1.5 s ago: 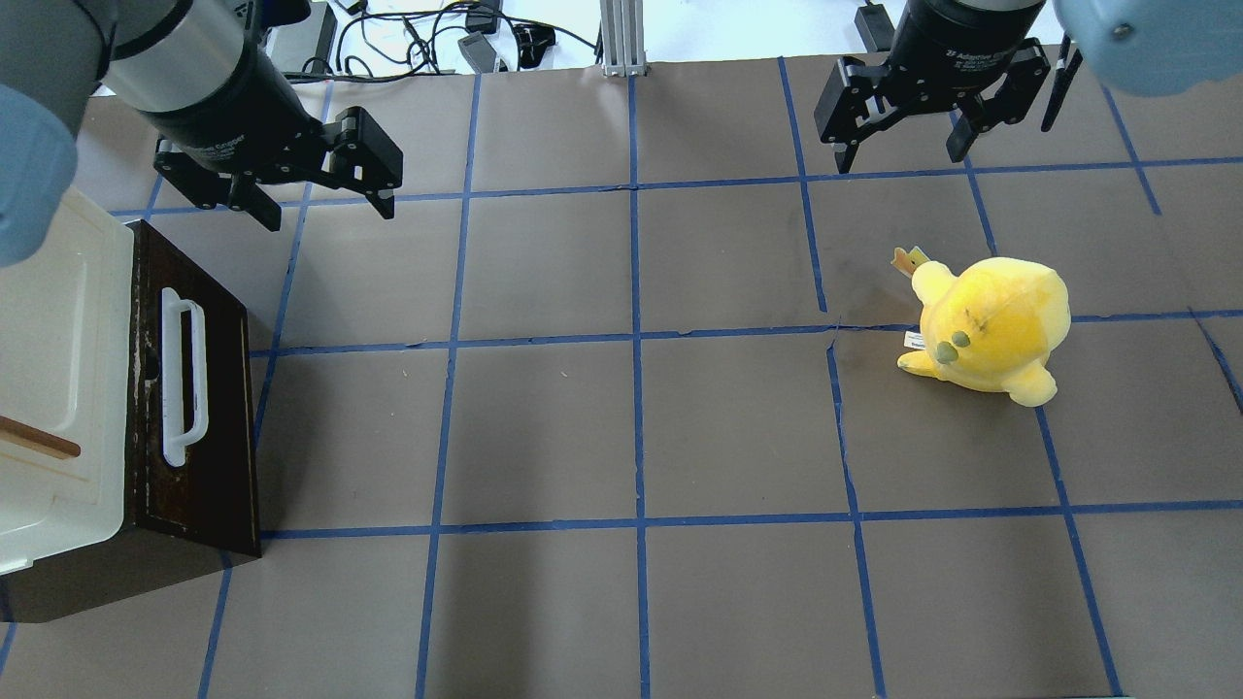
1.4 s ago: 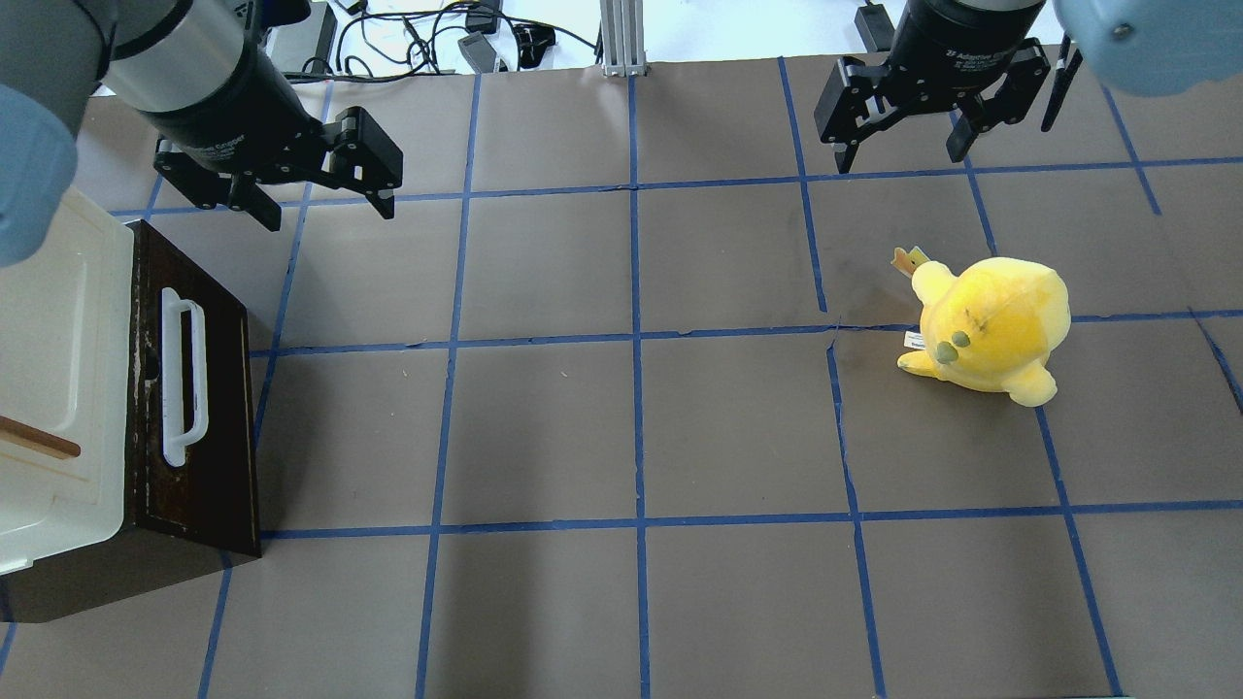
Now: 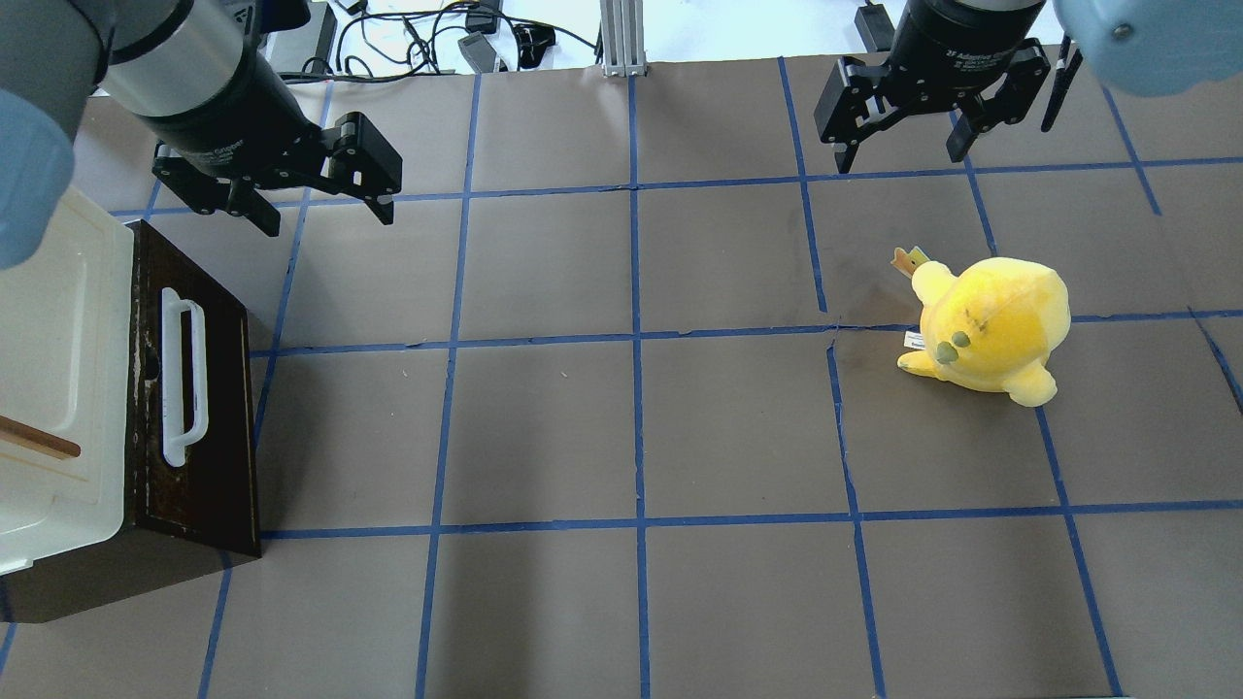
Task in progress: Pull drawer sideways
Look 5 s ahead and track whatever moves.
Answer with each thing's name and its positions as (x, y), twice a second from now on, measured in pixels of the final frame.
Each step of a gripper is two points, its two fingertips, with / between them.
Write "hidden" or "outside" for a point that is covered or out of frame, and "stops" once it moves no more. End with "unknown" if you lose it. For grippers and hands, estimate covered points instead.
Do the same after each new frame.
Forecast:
robot's left gripper: (283, 230)/(387, 217) (282, 236)/(385, 224) (278, 280)/(376, 280) (233, 306)/(323, 337) (220, 350)/(297, 386) (205, 368)/(273, 403) (186, 360)/(248, 396) (170, 357)/(228, 393) (162, 358)/(213, 392) (172, 369)/(193, 383) (178, 375)/(193, 384)

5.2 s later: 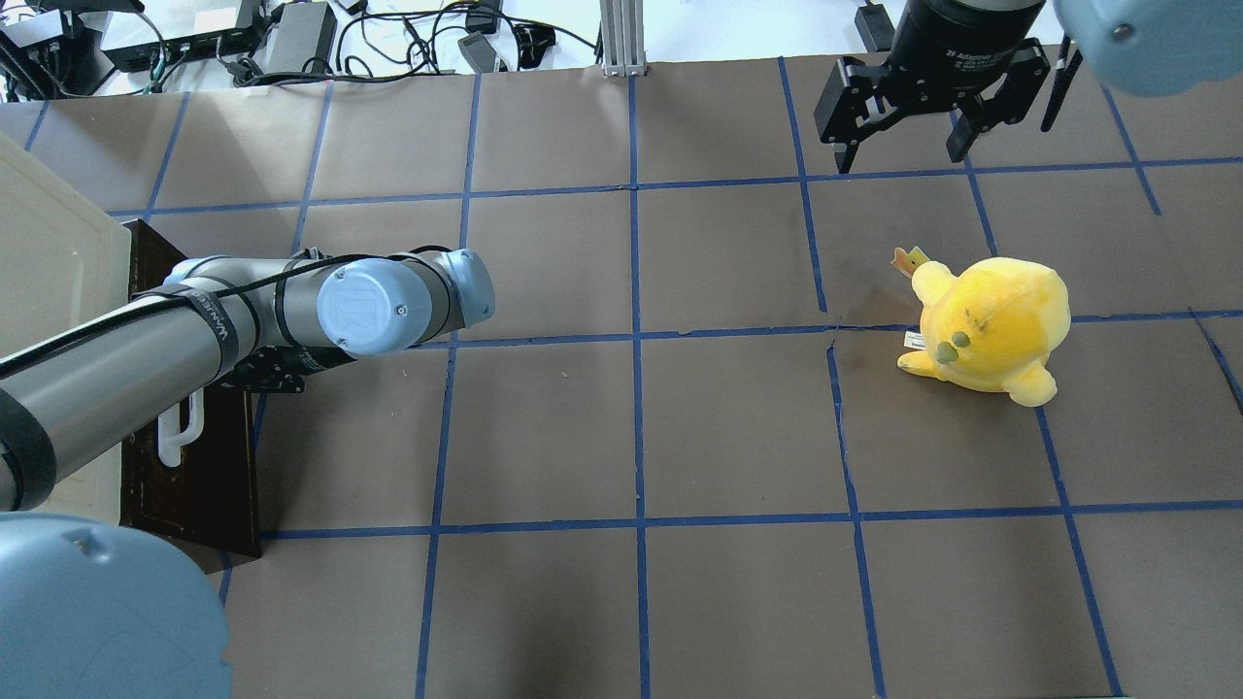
dark wooden drawer with white handle: (117, 398) (124, 397) (131, 396) (144, 394) (159, 392) (172, 389) (183, 386) (189, 385) (197, 384) (208, 382) (218, 381)
robot's left gripper: (180, 374)/(195, 384) (185, 372)/(200, 381) (197, 369)/(211, 378) (212, 365)/(225, 374) (227, 361)/(241, 371) (239, 357)/(252, 367) (249, 353)/(262, 363) (257, 352)/(269, 362) (263, 350)/(276, 360) (274, 343)/(287, 353) (287, 341)/(299, 351)

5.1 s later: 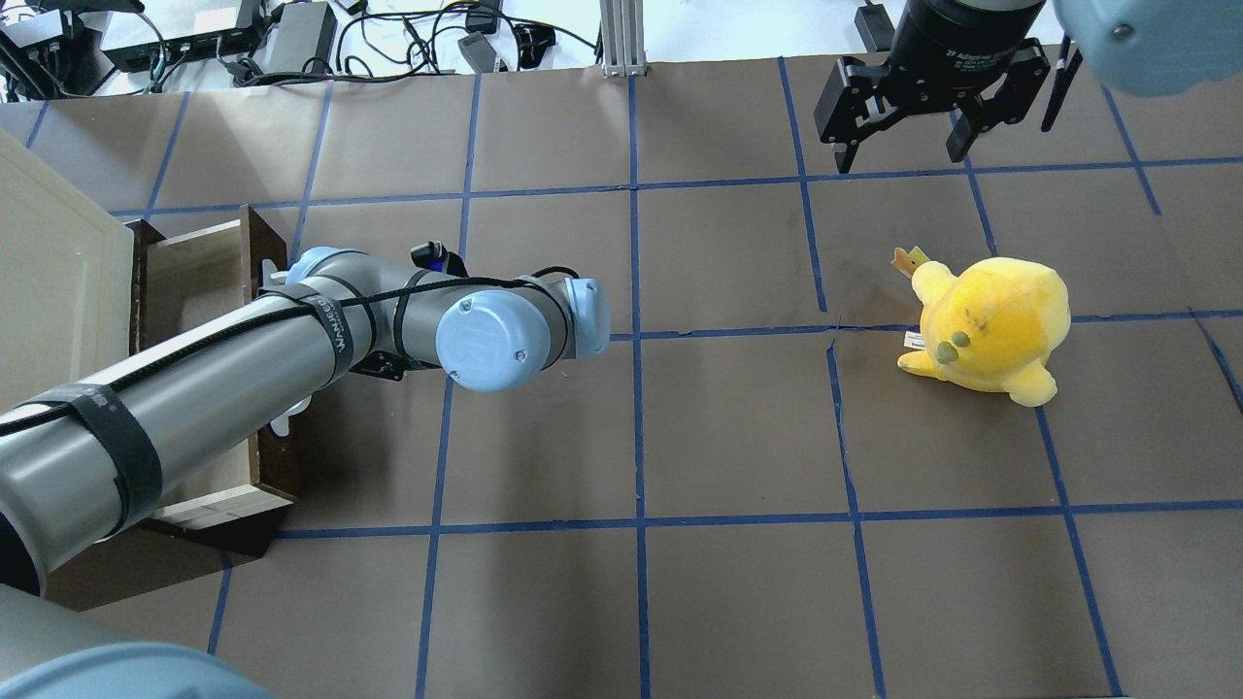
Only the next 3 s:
robot's left gripper: (288, 341)/(300, 351) (298, 341)/(309, 351) (291, 325)/(333, 359) (320, 304)/(397, 339) (334, 284)/(433, 301) (299, 254)/(402, 240) (294, 241)/(397, 223)

